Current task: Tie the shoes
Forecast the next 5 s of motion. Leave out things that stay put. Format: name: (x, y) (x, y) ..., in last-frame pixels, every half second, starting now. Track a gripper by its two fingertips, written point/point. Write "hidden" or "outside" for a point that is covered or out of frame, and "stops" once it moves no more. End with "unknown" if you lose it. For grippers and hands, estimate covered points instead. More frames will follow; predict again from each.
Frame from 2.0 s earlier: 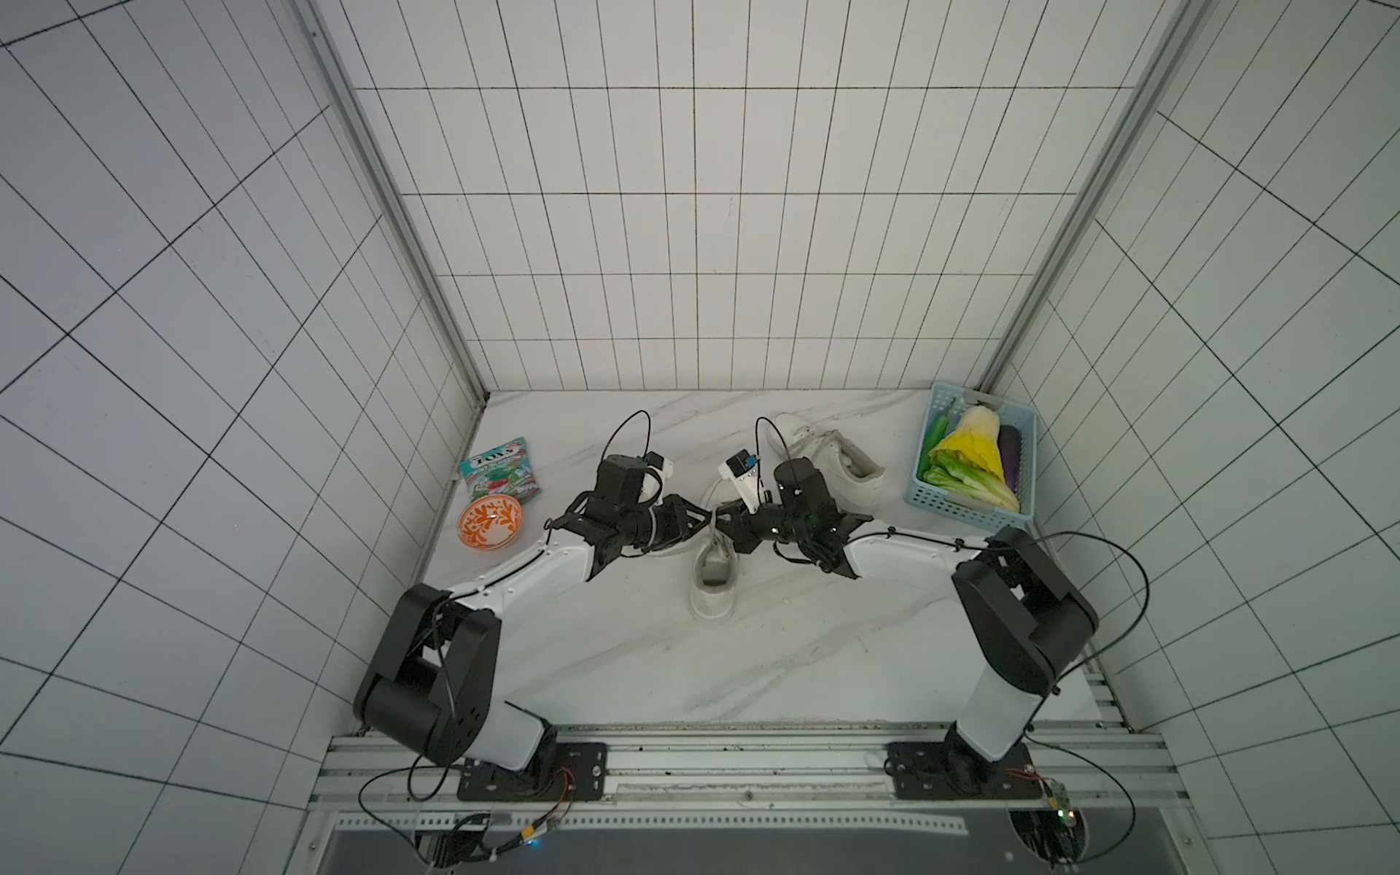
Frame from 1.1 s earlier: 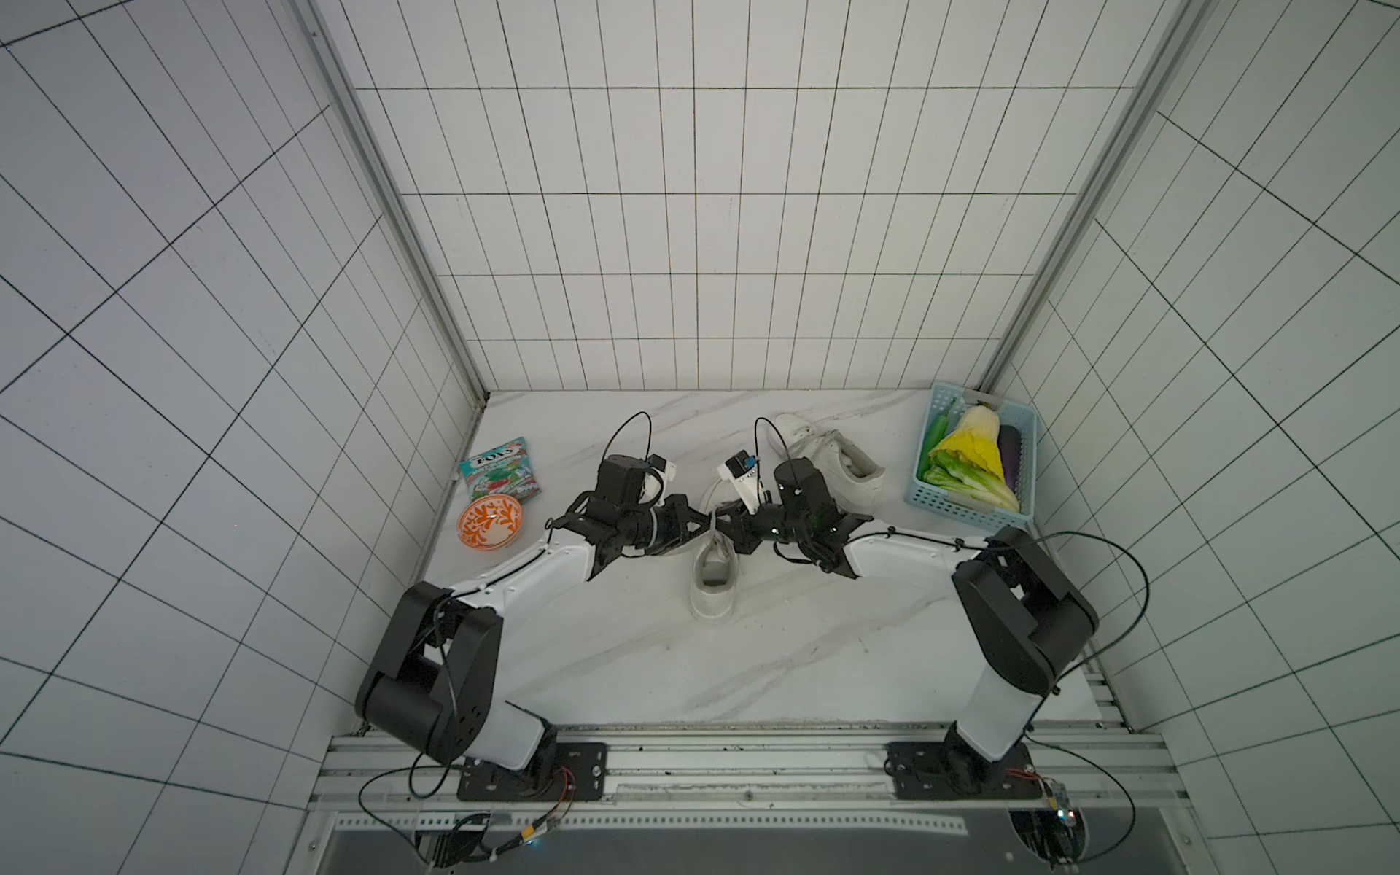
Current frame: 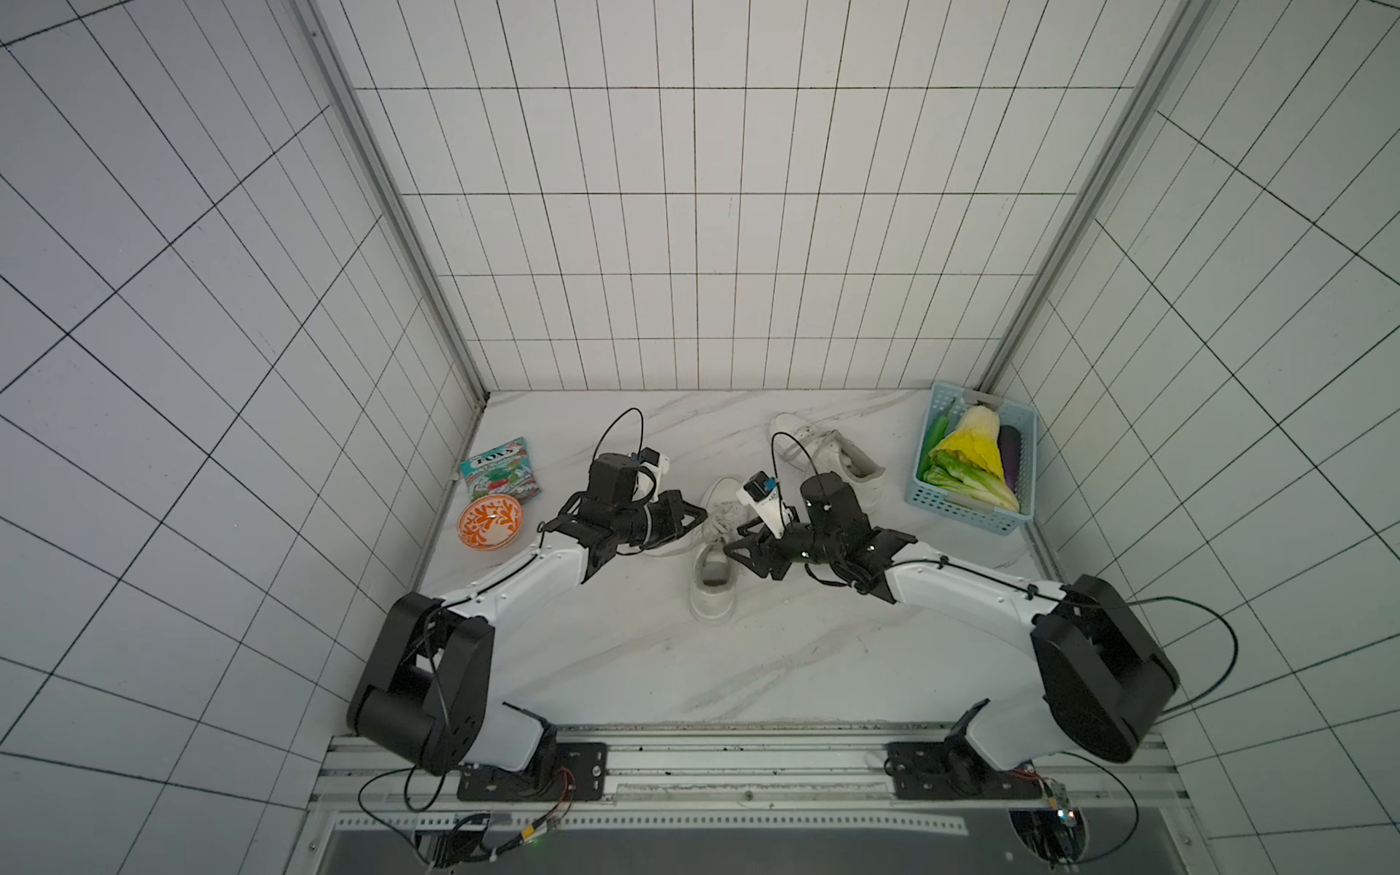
robot's left gripper: (703, 517)/(704, 516) (703, 517)/(704, 516) (703, 517)/(704, 516) (703, 517)/(703, 516) (702, 516)/(703, 516) (692, 521)/(693, 521) (679, 519)/(680, 518) (674, 516)/(675, 516) stops
robot's right gripper: (723, 551)/(737, 532) (724, 554)/(729, 547) (720, 557)/(730, 543) (715, 550)/(728, 532) (716, 544)/(720, 538) (742, 514)/(743, 513) (771, 509)/(772, 509) (787, 522)/(788, 521) (794, 530)/(795, 529) stops

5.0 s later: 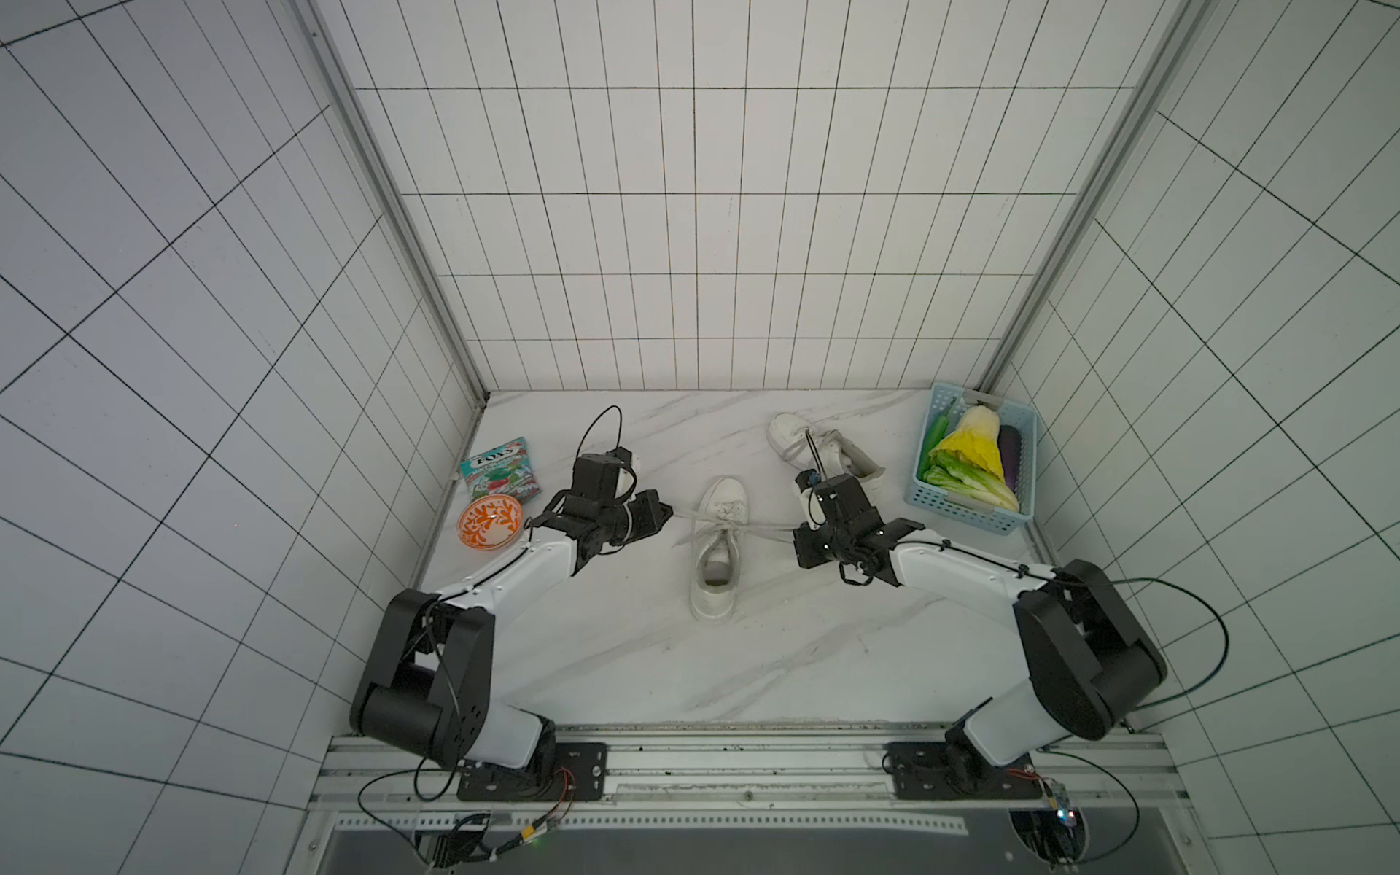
robot's left gripper: (667, 513)/(669, 513) (666, 513)/(667, 512) (665, 513)/(666, 512) (664, 513)/(665, 513) (661, 508)/(675, 503) (570, 482)/(614, 468) (466, 553)/(514, 513) (474, 557)/(521, 521) (501, 521)/(552, 500) (513, 506)/(565, 492) (523, 504)/(574, 494)
robot's right gripper: (800, 537)/(801, 537) (800, 538)/(801, 538) (800, 538)/(801, 538) (800, 538)/(801, 537) (778, 526)/(805, 512) (864, 483)/(923, 478) (960, 531)/(1022, 557) (920, 522)/(975, 533) (921, 503)/(974, 513) stops

